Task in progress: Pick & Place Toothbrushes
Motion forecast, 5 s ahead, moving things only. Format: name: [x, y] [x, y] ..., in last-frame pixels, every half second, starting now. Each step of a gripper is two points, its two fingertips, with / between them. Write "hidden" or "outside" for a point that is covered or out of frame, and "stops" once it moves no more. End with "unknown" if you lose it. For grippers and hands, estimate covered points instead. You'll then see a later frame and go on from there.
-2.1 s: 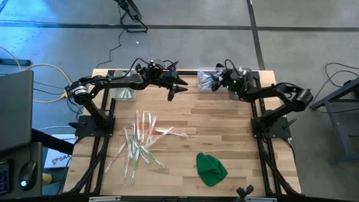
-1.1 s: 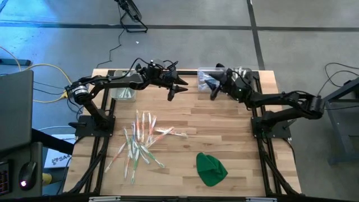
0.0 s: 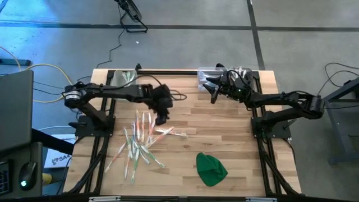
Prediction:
robot's left gripper: [169, 114]/[169, 118] [163, 130]/[164, 134] [159, 135]/[162, 139] [155, 132]/[158, 136] [155, 133]/[157, 137] [156, 137]/[159, 141] [159, 141]/[162, 145] [160, 141]/[163, 144] [160, 142]/[163, 146] stops
robot's right gripper: [203, 84]/[206, 79] [203, 86]/[206, 81] [203, 89]/[206, 85] [204, 90]/[207, 86] stops

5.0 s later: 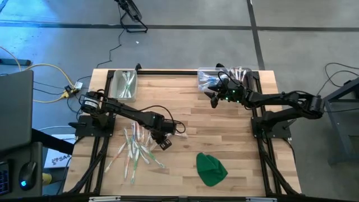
wrapped orange toothbrush: [162, 139] [163, 138] [170, 135] [175, 121] [182, 104] [187, 90] [193, 85] [197, 86] [200, 88] stops
robot's left gripper: [160, 144]/[160, 145] [159, 144]/[160, 145] [168, 137]/[169, 138] [173, 123]/[173, 124] [179, 106]/[179, 107] [185, 90]/[185, 91] [193, 85]/[193, 86] [198, 92]/[198, 93] [198, 92]/[198, 93] [201, 94]/[201, 95] [202, 95]/[202, 96]
robot's right gripper: [205, 92]/[208, 88] [205, 92]/[208, 88] [205, 92]/[208, 88] [205, 93]/[208, 89] [204, 91]/[207, 86] [201, 93]/[202, 87] [201, 89]/[203, 83] [200, 91]/[201, 86] [199, 95]/[200, 89] stops

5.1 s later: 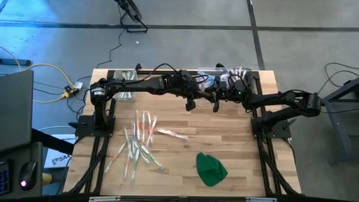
wrapped orange toothbrush: [202, 90] [202, 90] [204, 88] [207, 87] [213, 84] [228, 79] [238, 79] [239, 80] [240, 81] stops
robot's left gripper: [202, 95]/[202, 96] [202, 95]/[202, 96] [201, 92]/[202, 97] [199, 91]/[200, 97] [195, 88]/[196, 94] [185, 87]/[186, 93] stops
robot's right gripper: [199, 93]/[199, 91] [199, 91]/[199, 91] [199, 91]/[199, 91] [201, 89]/[201, 88] [210, 82]/[210, 81] [225, 72]/[226, 71] [239, 68]/[240, 68] [240, 72]/[241, 72] [237, 74]/[239, 74] [234, 73]/[240, 73] [231, 71]/[236, 69]

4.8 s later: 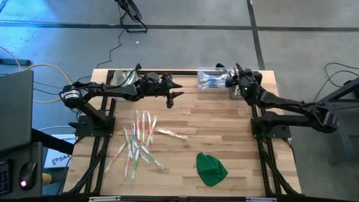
wrapped orange toothbrush: [172, 134] [172, 134] [172, 134] [172, 134] [172, 134] [172, 134] [172, 134] [172, 135] [173, 135] [173, 131] [193, 111]
robot's left gripper: [183, 87]/[184, 92] [182, 88]/[183, 93] [182, 90]/[183, 95] [179, 102]/[179, 107] [166, 111]/[166, 113] [160, 110]/[160, 111] stops
robot's right gripper: [235, 71]/[241, 70] [217, 78]/[221, 75] [210, 91]/[212, 87] [201, 110]/[201, 105] [190, 126]/[190, 121] [179, 135]/[179, 129] [177, 138]/[177, 133] [179, 138]/[179, 133] [179, 136]/[179, 135] [179, 132]/[179, 132] [196, 112]/[196, 112]

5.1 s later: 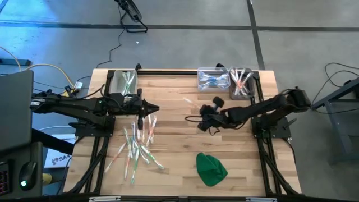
wrapped orange toothbrush: [197, 107] [215, 90] [236, 83] stops
robot's left gripper: [159, 107]/[160, 108] [157, 98]/[157, 99] [154, 95]/[155, 96] stops
robot's right gripper: [201, 109]/[201, 109] [219, 97]/[219, 97] [235, 91]/[235, 91] [241, 82]/[242, 82] [243, 85]/[243, 85] [248, 90]/[248, 90] [249, 92]/[249, 92] [248, 91]/[248, 91] [247, 90]/[247, 90] [242, 86]/[247, 84] [237, 87]/[240, 85]

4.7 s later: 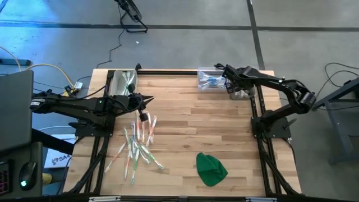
robot's left gripper: [153, 97]/[154, 98] [153, 97]/[154, 98] [153, 98]/[154, 99] [151, 108]/[152, 109] [152, 124]/[153, 124] [153, 136]/[153, 136] [148, 136]/[148, 136] [146, 136]/[150, 138] [148, 139]/[152, 141] [146, 140]/[150, 142] [147, 139]/[147, 139]
robot's right gripper: [242, 86]/[247, 85] [231, 86]/[232, 85] [197, 90]/[197, 90] [194, 92]/[194, 92] [192, 99]/[192, 99] [192, 100]/[192, 100] stops

